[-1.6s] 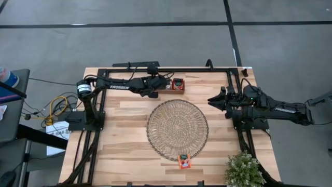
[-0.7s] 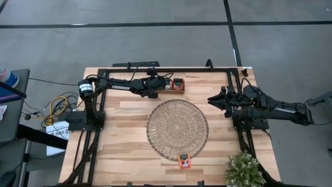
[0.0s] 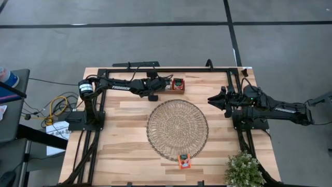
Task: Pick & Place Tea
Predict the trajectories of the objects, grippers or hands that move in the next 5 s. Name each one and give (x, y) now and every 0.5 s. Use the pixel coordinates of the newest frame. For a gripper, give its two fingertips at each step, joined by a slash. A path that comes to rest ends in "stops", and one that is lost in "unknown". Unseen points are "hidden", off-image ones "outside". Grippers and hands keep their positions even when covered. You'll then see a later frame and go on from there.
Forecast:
robot's left gripper: (157, 83)/(157, 83) (156, 84)/(156, 84) (156, 83)/(156, 85) (155, 79)/(155, 84) (154, 62)/(155, 68) (134, 92)/(139, 96) (126, 114)/(131, 118) (125, 125)/(128, 130) (124, 128)/(127, 133) stops
robot's right gripper: (208, 102)/(207, 100) (208, 102)/(207, 100) (208, 102)/(207, 100) (208, 102)/(207, 100) (208, 102)/(207, 100) (210, 107)/(209, 105) (205, 126)/(204, 123) (193, 149)/(192, 146) (185, 160)/(185, 156) (185, 156)/(185, 153) (187, 158)/(187, 154)

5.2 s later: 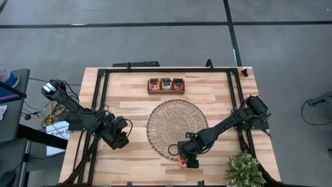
robot's left gripper: (124, 128)/(127, 133) (124, 128)/(127, 133) (125, 128)/(127, 133) (125, 128)/(127, 133) (125, 128)/(127, 133) (125, 128)/(128, 134) (126, 128)/(128, 134) (128, 129)/(130, 135) (131, 135)/(133, 140) stops
robot's right gripper: (186, 157)/(186, 153) (186, 156)/(186, 153) (187, 158)/(187, 155) (187, 156)/(187, 153) (187, 154)/(187, 154) (187, 154)/(187, 154) (186, 152)/(186, 152) (185, 149)/(185, 149) (184, 150)/(184, 150) (184, 155)/(184, 151) (184, 153)/(184, 147)

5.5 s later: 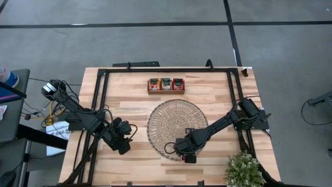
orange tea packet: (185, 156) (184, 155) (182, 153) (177, 148) (172, 142) (167, 139) (163, 137) (158, 135) (156, 133) stops
robot's left gripper: (131, 134)/(133, 140) (131, 134)/(133, 140) (131, 134)/(133, 140) (132, 135)/(134, 141) (138, 139)/(139, 145) (146, 129)/(147, 136) (150, 127)/(151, 134) (153, 129)/(154, 135) (154, 126)/(155, 133) (154, 127)/(155, 133) (154, 130)/(155, 130)
robot's right gripper: (187, 150)/(187, 145) (187, 147)/(187, 145) (186, 146)/(186, 146) (186, 144)/(186, 144) (177, 135)/(177, 135) (166, 132)/(166, 132) (163, 133)/(163, 133) stops

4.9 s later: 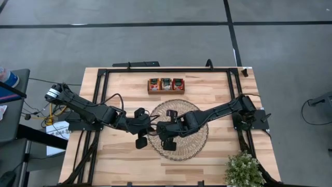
orange tea packet: (155, 132) (155, 132) (155, 128) (155, 124) (158, 105) (157, 85) stops
robot's left gripper: (155, 130)/(155, 130) (154, 131)/(154, 131) (154, 130)/(154, 130) (152, 125)/(152, 125) (154, 103)/(154, 103) (155, 80)/(155, 80) (151, 80)/(151, 80) (152, 81)/(152, 81) stops
robot's right gripper: (163, 131)/(163, 131) (163, 131)/(163, 131) (163, 135)/(163, 133) (170, 129)/(171, 125) (188, 121)/(188, 117) (203, 117)/(204, 113) (206, 114)/(207, 110) (203, 113)/(204, 110) (205, 111)/(206, 108) (209, 108)/(210, 105) (209, 109)/(210, 106)

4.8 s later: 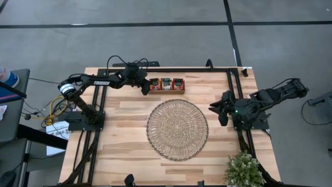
robot's left gripper: (153, 83)/(153, 83) (153, 83)/(153, 83) (153, 84)/(153, 85) (152, 84)/(153, 84) (152, 84)/(153, 86) (148, 80)/(151, 83) (136, 86)/(136, 91) (137, 103)/(135, 107) (128, 111)/(123, 117) (124, 108)/(122, 114) (129, 106)/(128, 112)
robot's right gripper: (209, 109)/(210, 106) (209, 109)/(210, 106) (209, 109)/(210, 106) (209, 110)/(210, 107) (209, 110)/(210, 107) (209, 110)/(210, 107) (217, 105)/(217, 102) (212, 110)/(212, 107) (212, 107)/(212, 104) (212, 105)/(212, 102) (211, 108)/(211, 105)

